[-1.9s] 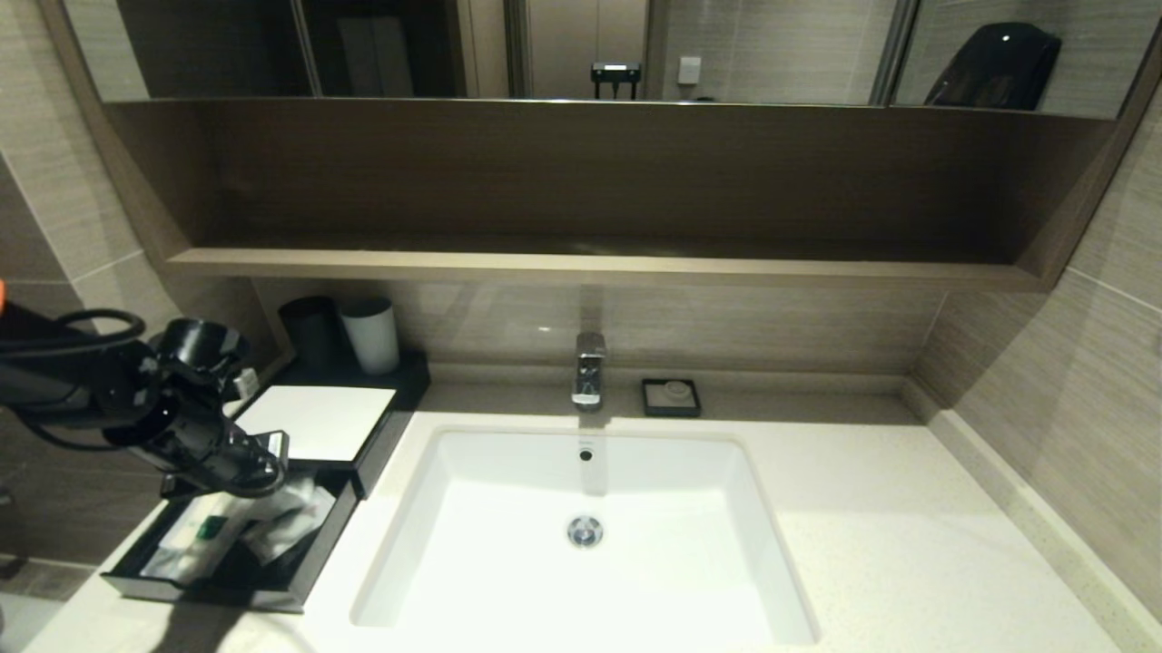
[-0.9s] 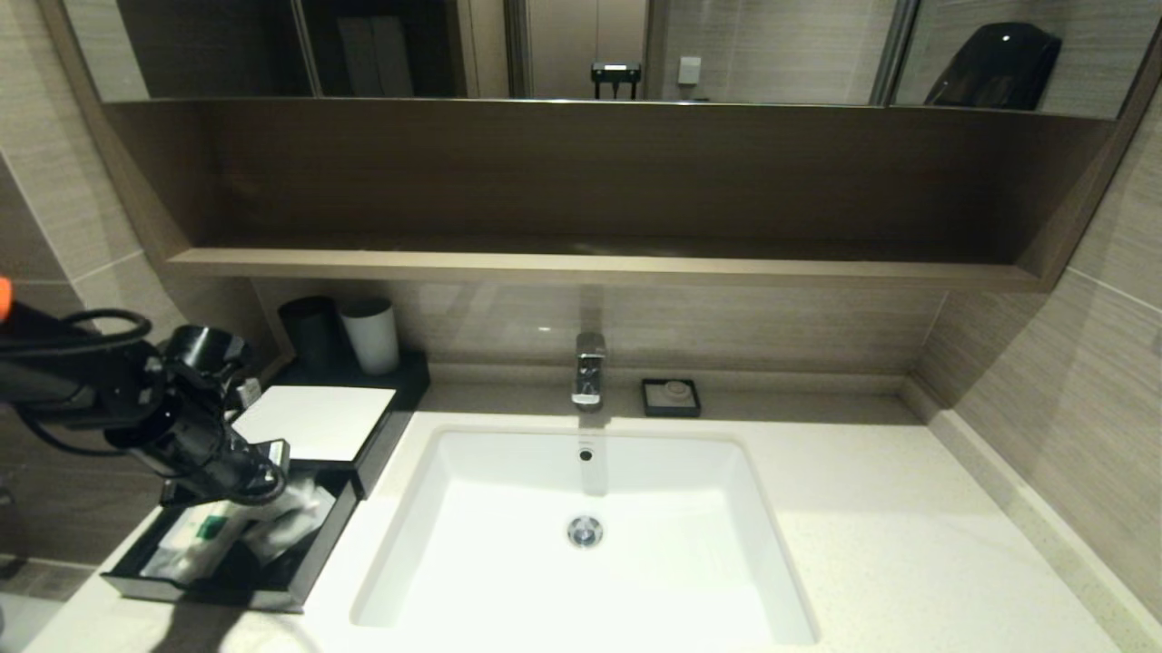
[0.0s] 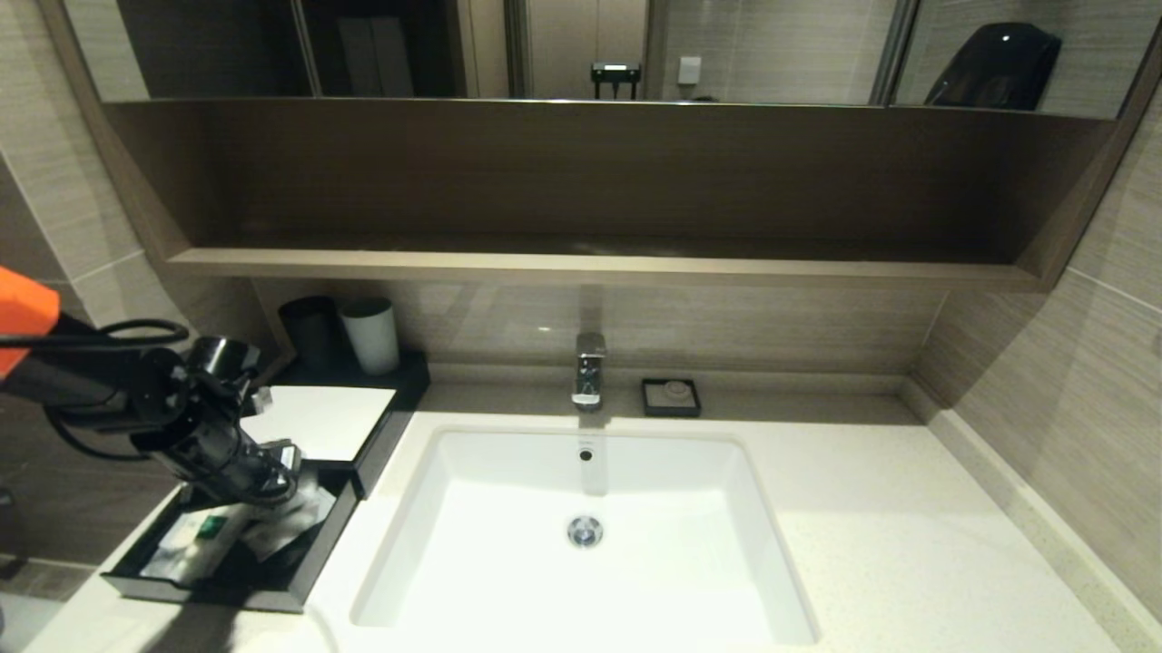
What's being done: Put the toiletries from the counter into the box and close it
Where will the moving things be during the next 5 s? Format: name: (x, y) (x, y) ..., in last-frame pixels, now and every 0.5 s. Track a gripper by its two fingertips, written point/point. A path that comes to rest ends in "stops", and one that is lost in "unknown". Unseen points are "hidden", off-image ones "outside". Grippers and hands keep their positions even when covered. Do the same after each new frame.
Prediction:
robot's left gripper: (274, 506)/(276, 506) (278, 498)/(280, 497) (266, 495)/(268, 495) (210, 496)/(213, 496) (178, 513)/(181, 512) (169, 526)/(172, 525) (172, 542)/(175, 542) (166, 573)/(169, 572) (164, 606)/(167, 606) (150, 628)/(153, 627) (159, 635)/(162, 635)

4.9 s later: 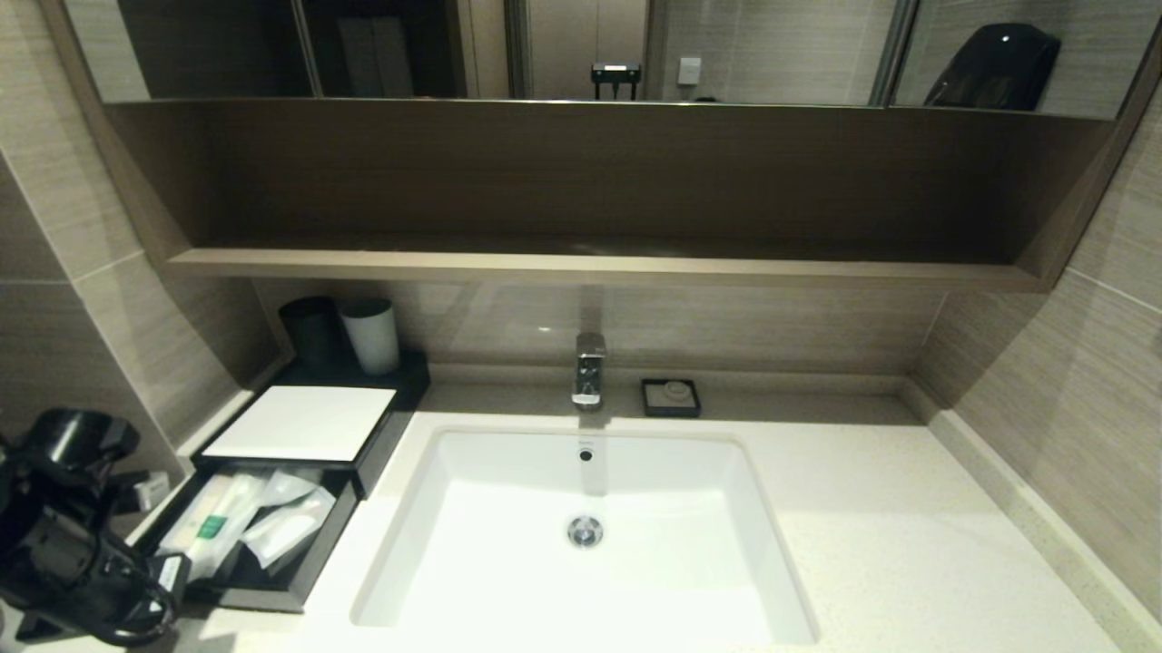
black box drawer: (240, 533) (240, 533) (240, 533) (244, 527) (248, 521) (253, 513) (261, 503) (267, 495) (271, 488) (278, 478) (283, 472)
white toiletry packet: (289, 526) (289, 526) (289, 526) (292, 521) (295, 515) (300, 508) (306, 497) (311, 489) (313, 483) (320, 475) hidden
robot's left gripper: (156, 634)/(159, 633) (171, 630)/(173, 630) (185, 621)/(187, 621) (189, 606)/(192, 605) (196, 596)/(199, 595) (203, 584)/(206, 584) (211, 571)/(213, 571) (216, 558)/(218, 558) (220, 548)/(222, 547) (226, 534)/(228, 533) (237, 522)/(240, 522)

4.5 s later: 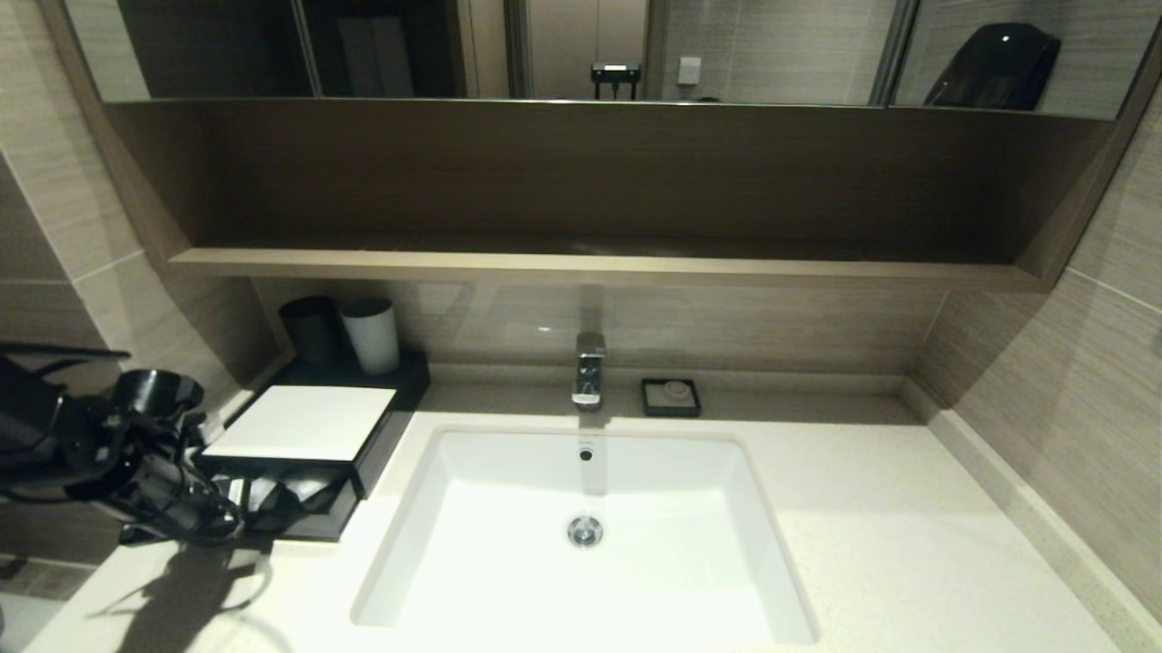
black box drawer: (278, 479) (283, 472) (287, 465) (292, 459) (296, 453) (299, 448) stops
robot's left gripper: (225, 534)/(227, 534) (237, 522)/(239, 522) (241, 515)/(243, 514) (245, 505)/(248, 504) (248, 500)/(250, 499) (252, 492)/(255, 492) (256, 487)/(259, 487) (258, 484)/(260, 484) (254, 485)/(256, 485) (218, 497)/(220, 496) (198, 485)/(201, 485)

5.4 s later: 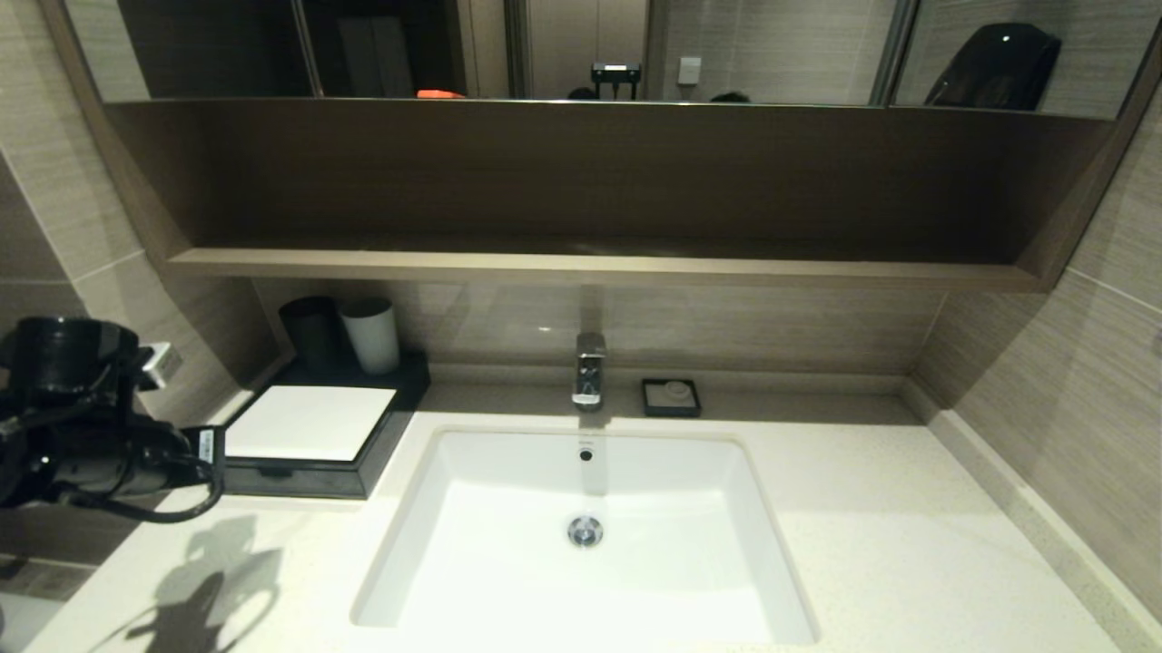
robot's left gripper: (210, 465)/(213, 465) (224, 440)/(227, 440) (178, 478)/(181, 478) (107, 543)/(110, 543) (23, 649)/(27, 649) outside outside outside outside outside outside

